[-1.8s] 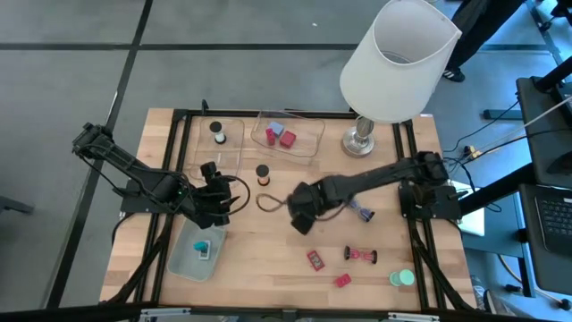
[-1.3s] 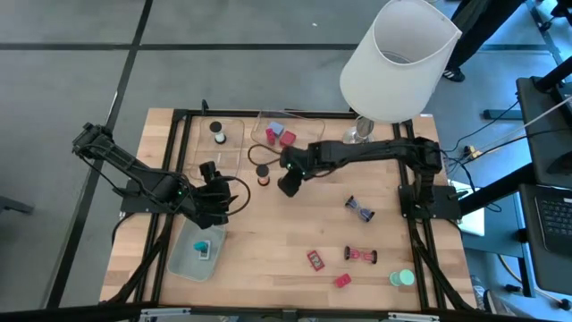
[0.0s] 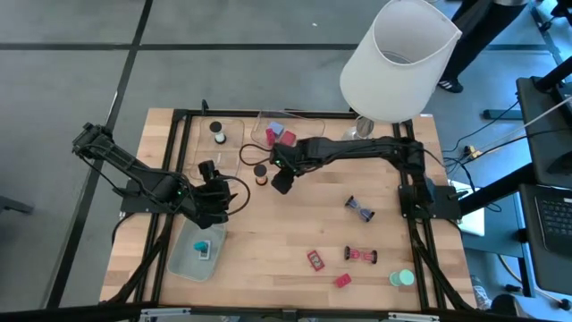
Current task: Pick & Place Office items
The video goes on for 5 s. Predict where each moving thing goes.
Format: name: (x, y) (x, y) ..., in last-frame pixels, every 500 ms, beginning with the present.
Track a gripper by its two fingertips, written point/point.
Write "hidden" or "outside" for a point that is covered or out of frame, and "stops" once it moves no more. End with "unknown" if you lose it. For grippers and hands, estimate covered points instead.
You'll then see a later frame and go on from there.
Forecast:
purple hourglass with black caps: (360, 209) (360, 209) (360, 209) (360, 209) hidden hidden hidden (360, 209) (360, 209) (355, 208) (316, 195)
robot's right gripper: (282, 177)/(290, 168) (283, 177)/(290, 167) (279, 177)/(287, 165) (279, 171)/(288, 155) (301, 184)/(306, 168) (332, 204)/(339, 188) (349, 208)/(362, 196) (347, 208)/(359, 196) (348, 208)/(359, 198) (349, 206)/(356, 200) (301, 183)/(306, 175)

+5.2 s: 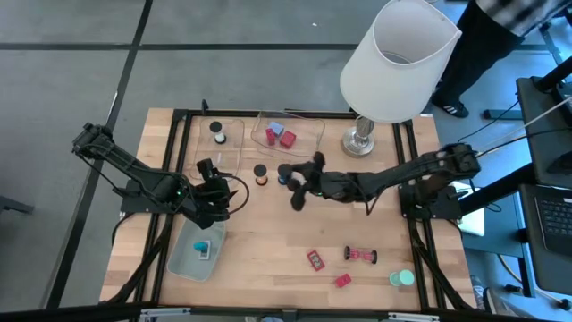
purple hourglass with black caps: (293, 187) (270, 193) (255, 198) stops
pink hourglass with black caps: (360, 255) (360, 255) (360, 255) (360, 255) (360, 255) (360, 255) (360, 255) (360, 255) (360, 255) (360, 255) (343, 243)
robot's right gripper: (281, 177)/(287, 168) (263, 192)/(267, 182) (247, 200)/(250, 190) (247, 202)/(251, 192) (248, 203)/(252, 190) (254, 208)/(260, 190) (306, 223)/(313, 206) (343, 258)/(348, 239) (353, 262)/(358, 243) (349, 259)/(354, 241) (352, 253)/(354, 244)

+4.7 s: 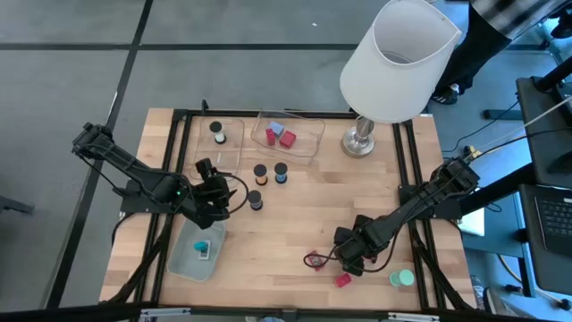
pink hourglass with black caps: (360, 255) (331, 235) (303, 215) (271, 205) stops
robot's right gripper: (350, 257)/(354, 241) (351, 252)/(354, 243) (300, 219)/(305, 209) (264, 204)/(269, 195) (258, 200)/(263, 191) (260, 200)/(265, 192) (259, 199)/(265, 190) (257, 208)/(266, 192) (267, 212)/(276, 195) (301, 255)/(305, 239) (330, 290)/(328, 272)

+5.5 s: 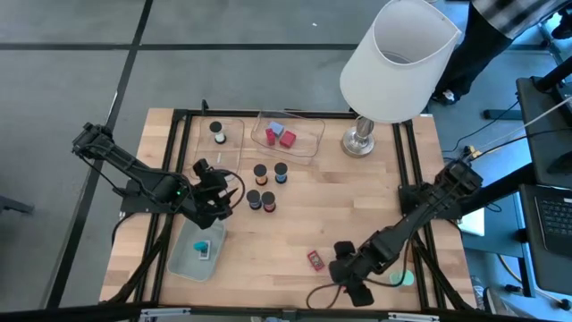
small red block: hidden hidden hidden hidden (317, 197) (303, 138) (301, 138) (300, 142) (298, 145) stops
robot's left gripper: (231, 174)/(238, 188) (230, 174)/(238, 187) (230, 174)/(238, 187) (230, 173)/(238, 186) (229, 163)/(238, 175) (227, 157)/(237, 169) stops
robot's right gripper: (343, 293)/(338, 274) (345, 290)/(338, 272) (343, 284)/(337, 269) (339, 274)/(338, 266) (316, 198)/(320, 191) (298, 139)/(304, 136) (295, 142)/(300, 139) (296, 148)/(302, 144) (297, 148)/(302, 144) (296, 149)/(303, 144) (299, 144)/(308, 136)

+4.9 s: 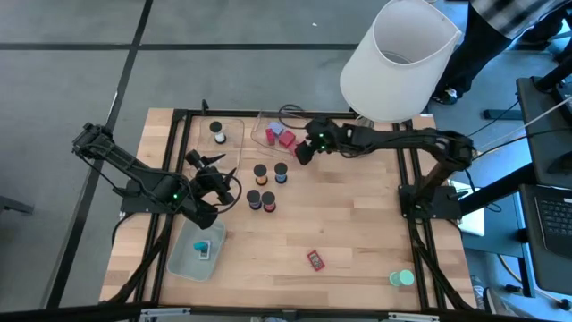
mint green hourglass: (402, 278) (402, 278) (402, 278) (402, 278) (402, 278) (402, 278) (402, 278) (402, 278) (372, 263) (335, 243) (308, 206)
robot's right gripper: (296, 145)/(305, 138) (309, 179)/(317, 170) (343, 242)/(352, 232) (382, 267)/(396, 261) (394, 276)/(413, 268) (396, 279)/(416, 269) (394, 282)/(412, 269) (402, 285)/(415, 273) (401, 283)/(410, 274) (347, 249)/(355, 240) (319, 210)/(326, 202)

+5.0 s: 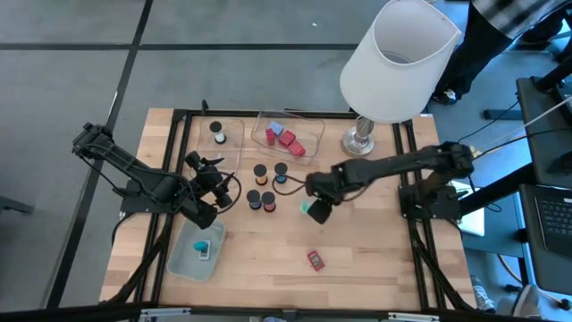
mint green hourglass: (308, 206) (299, 195) hidden hidden hidden (299, 184) stops
robot's right gripper: (319, 210)/(326, 202) (308, 197)/(313, 186) (304, 190)/(306, 178) (303, 188)/(306, 175) (301, 191)/(306, 175) (298, 199)/(305, 183) (308, 239)/(320, 224) (307, 265)/(321, 252) (309, 264)/(323, 252) (313, 263)/(323, 253) (312, 258)/(317, 251)

